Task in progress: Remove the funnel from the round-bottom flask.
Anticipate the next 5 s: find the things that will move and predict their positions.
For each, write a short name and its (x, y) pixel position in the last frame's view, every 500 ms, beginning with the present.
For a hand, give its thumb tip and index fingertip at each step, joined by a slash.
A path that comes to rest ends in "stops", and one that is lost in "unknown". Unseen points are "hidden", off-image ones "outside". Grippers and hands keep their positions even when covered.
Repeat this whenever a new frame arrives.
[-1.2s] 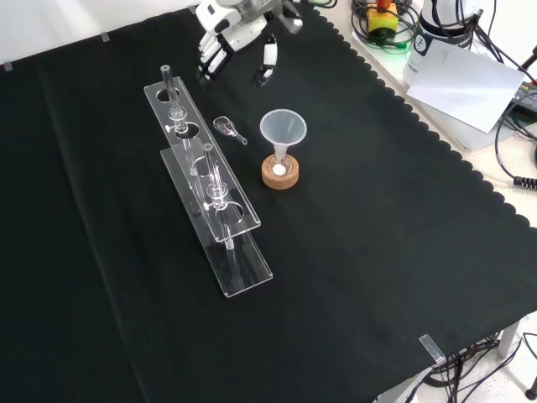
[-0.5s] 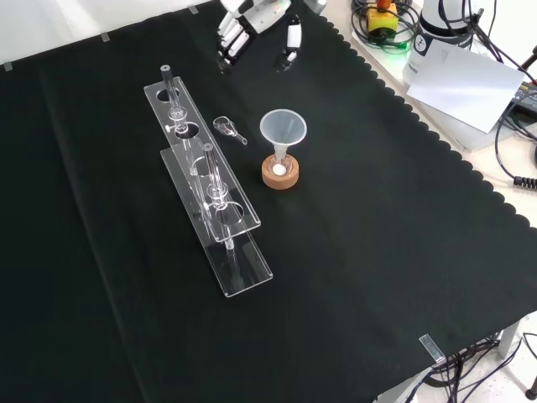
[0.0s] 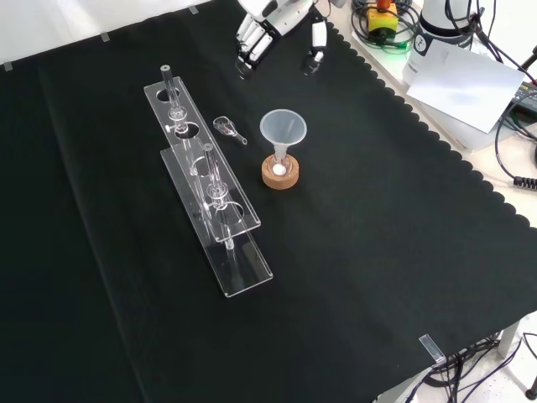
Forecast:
translucent plastic funnel: (283, 133) (283, 133) (283, 133) (283, 133) (283, 133) (283, 134) (284, 134) (284, 134) (283, 123) (281, 111) (280, 102)
white robot hand: (308, 72)/(246, 77) (316, 86)/(251, 93) (324, 99)/(257, 109) (329, 112)/(263, 125) (329, 120)/(262, 138) (326, 126)/(261, 145) (320, 128)/(262, 146) (315, 130)/(263, 147) (313, 119)/(260, 136) (312, 108)/(258, 125) (310, 99)/(256, 116)

